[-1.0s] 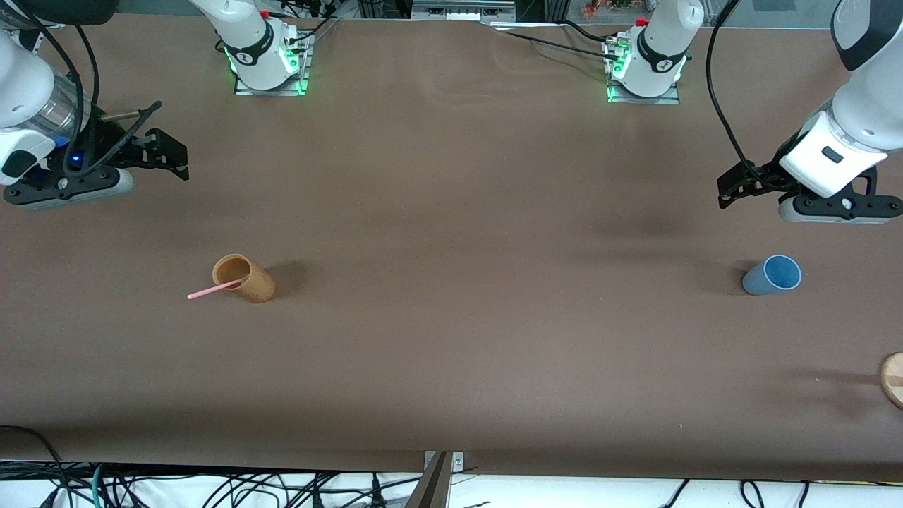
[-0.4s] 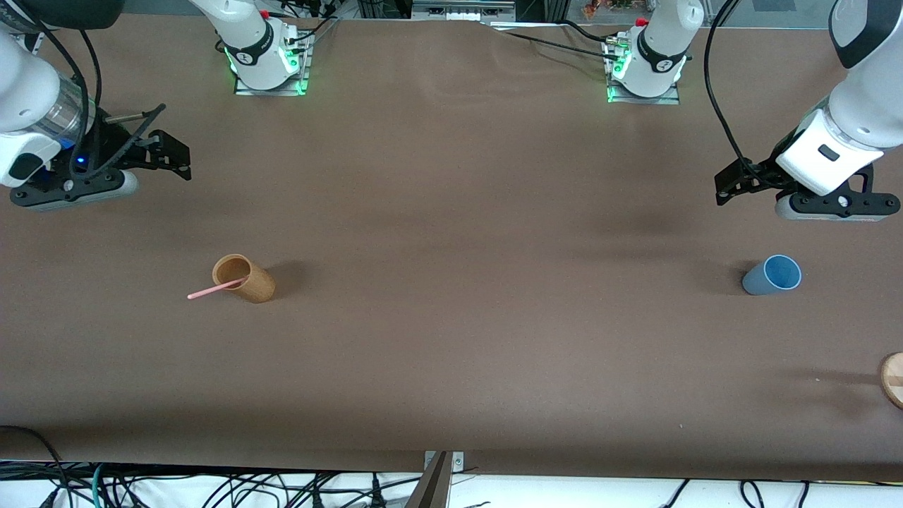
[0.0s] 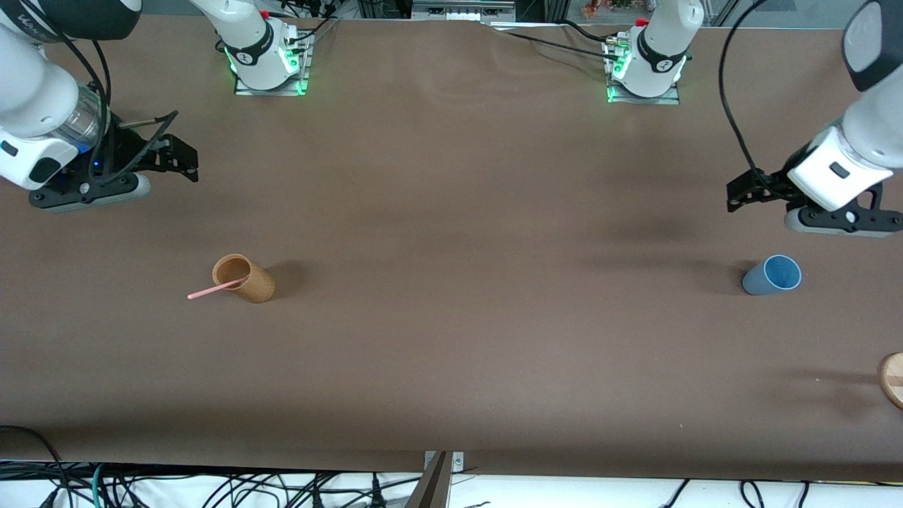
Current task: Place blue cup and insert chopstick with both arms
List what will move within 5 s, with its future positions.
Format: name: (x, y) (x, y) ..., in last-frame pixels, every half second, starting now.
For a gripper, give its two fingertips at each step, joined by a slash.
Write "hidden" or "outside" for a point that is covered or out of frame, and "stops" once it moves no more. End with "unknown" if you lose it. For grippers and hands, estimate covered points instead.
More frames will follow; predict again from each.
blue cup: (772, 275) (772, 275) (772, 275) (770, 275) (763, 274) (676, 260) (589, 245) hidden hidden (504, 238) (504, 238)
pink chopstick: (217, 288) (217, 288) (217, 288) (213, 289) (206, 292) (204, 285) (202, 278) (193, 251) (226, 235) (300, 228) (367, 228)
brown wooden cup: (244, 278) (244, 278) (244, 278) (236, 279) (220, 282) (223, 278) (225, 273) (227, 266) stops
robot's left gripper: (732, 206)/(786, 210) (791, 231)/(841, 239) (802, 268)/(848, 275) (775, 276)/(810, 283) (784, 280)/(788, 281) (746, 283)/(749, 284) (619, 255)/(621, 256) (514, 229)/(516, 230) (504, 243)/(520, 245) (533, 219)/(579, 223) (648, 237)/(702, 239)
robot's right gripper: (138, 189)/(193, 178) (148, 241)/(199, 233) (172, 285)/(216, 278) (190, 294)/(215, 290) (200, 294)/(204, 293) (198, 296)/(202, 295) (191, 288)/(196, 287) (177, 260)/(182, 259) (198, 247)/(203, 247) (281, 234)/(286, 234) (394, 232)/(398, 233)

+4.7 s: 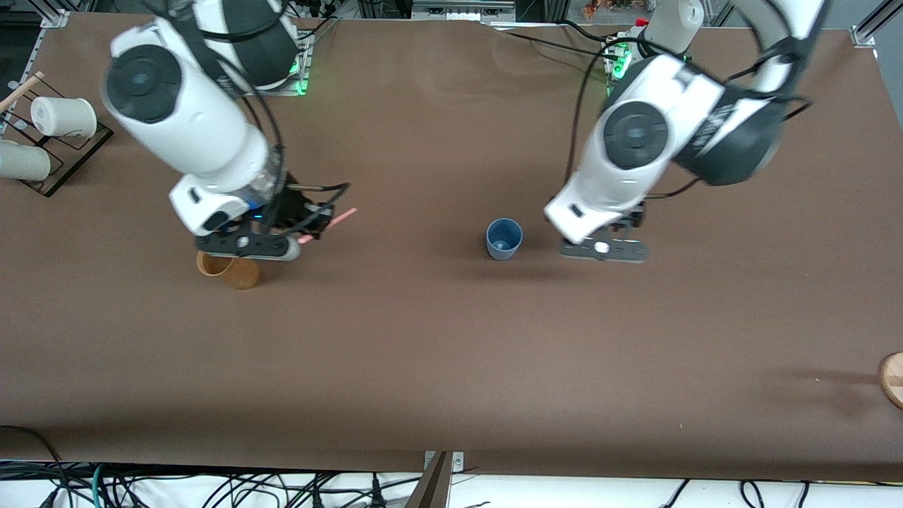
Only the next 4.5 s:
pink chopstick: (327, 226) (385, 229) (443, 232) (492, 235) (492, 243) stops
robot's left gripper: (564, 222)/(613, 225) (683, 230)/(739, 232) (708, 191)/(765, 194) (718, 188)/(774, 189) stops
robot's right gripper: (313, 234)/(317, 235) (424, 230)/(429, 231) (468, 231)/(473, 233) (478, 234)/(482, 235) (479, 234)/(497, 239) (433, 245)/(478, 257) (304, 252)/(356, 256) (164, 209)/(220, 198) (168, 180)/(224, 169) (150, 162)/(207, 148)

